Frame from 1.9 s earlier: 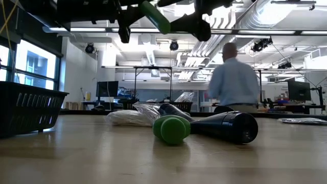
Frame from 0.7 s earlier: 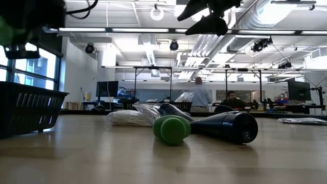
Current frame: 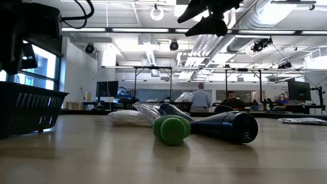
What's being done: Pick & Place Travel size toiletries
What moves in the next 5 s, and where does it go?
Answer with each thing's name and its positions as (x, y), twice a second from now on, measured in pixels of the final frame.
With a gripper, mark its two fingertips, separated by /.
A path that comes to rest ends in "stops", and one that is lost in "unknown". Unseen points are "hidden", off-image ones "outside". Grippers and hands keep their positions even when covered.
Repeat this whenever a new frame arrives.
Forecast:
robot's left gripper: (12, 71)/(7, 63) (19, 77)/(7, 55) (17, 73)/(10, 59) outside outside (61, 35)/(58, 25) (131, 5)/outside (138, 15)/(139, 9) (135, 25)/(136, 21) (134, 30)/(135, 26) (134, 30)/(135, 26)
robot's right gripper: (179, 22)/(186, 34) (179, 22)/(186, 34) (179, 22)/(186, 34) (179, 22)/(186, 34) (179, 22)/(186, 34) (179, 21)/(185, 33) (179, 17)/(184, 31) (174, 16)/(181, 31) (171, 40)/(182, 52) (170, 85)/(185, 92) (175, 93)/(191, 98)

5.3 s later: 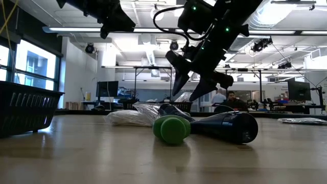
robot's right gripper: (175, 94)/(190, 99) (171, 92)/(187, 98) (174, 92)/(184, 97) (171, 90)/(178, 93) (178, 103)/(178, 103) (176, 106)/(176, 106) (186, 116)/(186, 116) (185, 105)/(185, 105) (175, 61)/(175, 61) (197, 72)/(197, 72) (217, 82)/(217, 82)

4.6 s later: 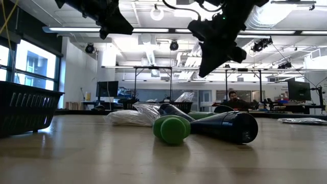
green toiletry bottle: (204, 117) (204, 117) (204, 117) (204, 117) (204, 117) (204, 117) (204, 117) (204, 117) (204, 117) (199, 103) (190, 81)
robot's right gripper: (201, 75)/(201, 75) (218, 82)/(219, 83) (211, 83)/(221, 86) (215, 104)/(224, 104) (212, 108)/(221, 108) (212, 117)/(221, 116) (214, 117)/(220, 116) (213, 116)/(220, 116) (210, 122)/(218, 121) (211, 121)/(215, 121) (210, 116)/(215, 116)

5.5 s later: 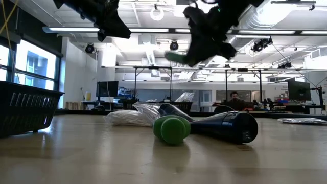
green toiletry bottle: (181, 59) (170, 31) (161, 8) (161, 6) (161, 4) stops
robot's left gripper: (129, 37)/(130, 34) (134, 28)/(135, 24) (139, 19)/(139, 6) (152, 15)/outside (161, 11)/outside (167, 9)/outside (166, 8)/outside (166, 6)/outside (166, 5)/outside (166, 5)/outside (165, 2)/outside
robot's right gripper: (188, 63)/(191, 66) (170, 31)/(173, 35) (162, 15)/(165, 20) (162, 12)/(165, 17) (160, 9)/(163, 14) (160, 9)/(163, 14) (160, 9)/(163, 14) (160, 9)/(163, 14) (160, 9)/(163, 14) (159, 8)/(164, 16) outside/(167, 16)

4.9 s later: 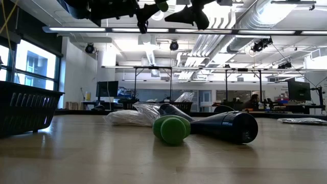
green toiletry bottle: (161, 2) hidden hidden (68, 17) (26, 31) (10, 51) (11, 59) (14, 61) hidden hidden hidden
robot's left gripper: (165, 4)/outside outside outside (67, 37)/(64, 18) (34, 45)/(30, 27) outside outside (0, 82)/outside outside outside (11, 29)/(7, 20)
robot's right gripper: (157, 1)/(166, 18) outside/(179, 13) outside/(182, 17) (178, 12)/(186, 26) (179, 14)/(186, 27) (180, 18)/(187, 29) stops

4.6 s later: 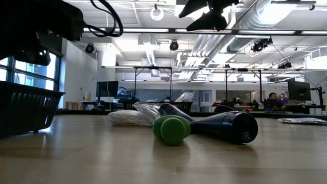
flat clear plastic packet: (303, 121) (303, 121) (303, 121) (303, 121) (303, 121) (303, 121) (303, 121) (303, 121) (303, 121) (303, 121) (262, 121)
robot's left gripper: outside (28, 22)/(26, 15) (105, 19)/(105, 17) (142, 22)/(142, 21) (147, 28)/(147, 27) (145, 32)/(145, 30) (144, 33)/(144, 32) (142, 39)/(142, 38) stops
robot's right gripper: (180, 17)/(187, 29) (180, 17)/(187, 29) (179, 17)/(187, 29) (180, 17)/(188, 30) (184, 37)/(195, 47) (236, 78)/(253, 78) (273, 88)/(273, 88) (297, 109)/(297, 109) (298, 110)/(298, 110) (301, 122)/(301, 122) (257, 120)/(257, 120)

